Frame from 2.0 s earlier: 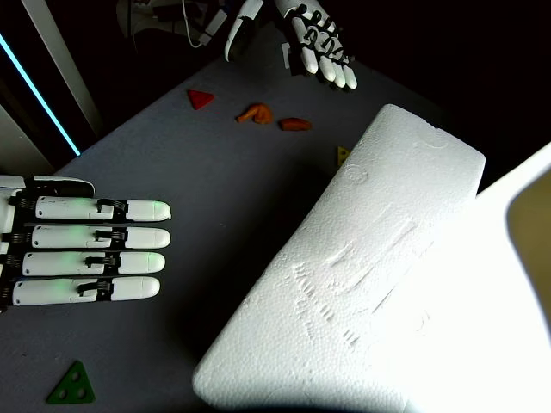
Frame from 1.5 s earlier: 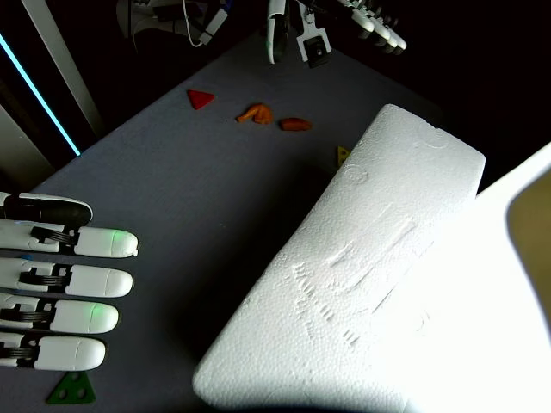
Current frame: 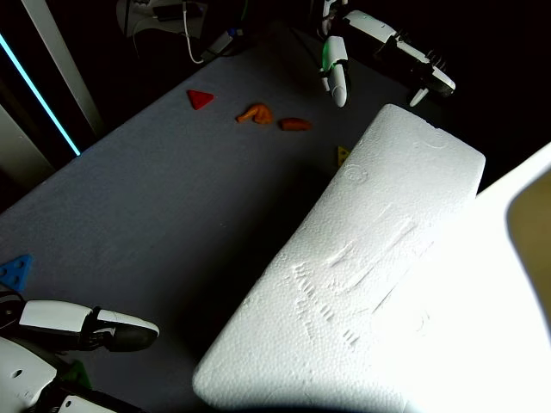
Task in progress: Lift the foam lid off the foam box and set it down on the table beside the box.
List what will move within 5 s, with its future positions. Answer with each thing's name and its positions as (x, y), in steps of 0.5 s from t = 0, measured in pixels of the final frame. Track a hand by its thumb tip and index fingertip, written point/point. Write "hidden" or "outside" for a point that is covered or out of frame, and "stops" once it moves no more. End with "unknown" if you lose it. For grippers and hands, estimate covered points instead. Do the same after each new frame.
white foam lid: (357, 268) (357, 268) (357, 268) (358, 269) (359, 269) (360, 269) (362, 270) (366, 267) (370, 264) (376, 245) (364, 223)
left hand: (158, 333)/(185, 411) (175, 340)/(202, 411) (193, 348)/(220, 411) (206, 342)/(232, 411) (219, 337)/(245, 411) (222, 338)/(247, 411) (224, 339)/(245, 411) (222, 337)/(248, 411) (220, 336)/(250, 411) (212, 325)/(250, 411) (184, 306)/(238, 402)
right hand: (341, 105)/(453, 90) (347, 115)/(455, 107) (353, 125)/(457, 123) (355, 131)/(457, 131) (356, 137)/(457, 139) (355, 138)/(454, 139) (356, 136)/(455, 139) (359, 133)/(459, 136) (361, 131)/(462, 132) (364, 112)/(466, 100) (358, 95)/(460, 74)

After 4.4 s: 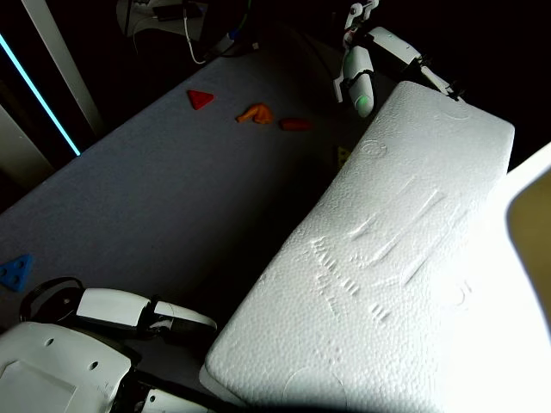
white foam lid: (378, 249) (368, 228) (349, 201) (318, 179) (285, 163) (259, 158) (245, 170) (231, 182) (219, 199) (217, 220) (217, 220)
left hand: (216, 327)/(251, 411) (192, 313)/(242, 408) (153, 279)/(225, 381) (118, 254)/(183, 354) (79, 229)/(135, 317) (63, 213)/(111, 287) (58, 217)/(108, 287) (54, 220)/(105, 287) (52, 230)/(103, 294) (58, 241)/(108, 307) (80, 211)/(139, 269)
right hand: (364, 115)/(467, 105) (361, 99)/(462, 79) (346, 77)/(449, 54) (328, 65)/(428, 41) (306, 49)/(404, 21) (288, 36)/(384, 15) (275, 49)/(366, 43) (261, 63)/(348, 71) (249, 79)/(329, 100) (251, 84)/(326, 107) (256, 66)/(344, 82)

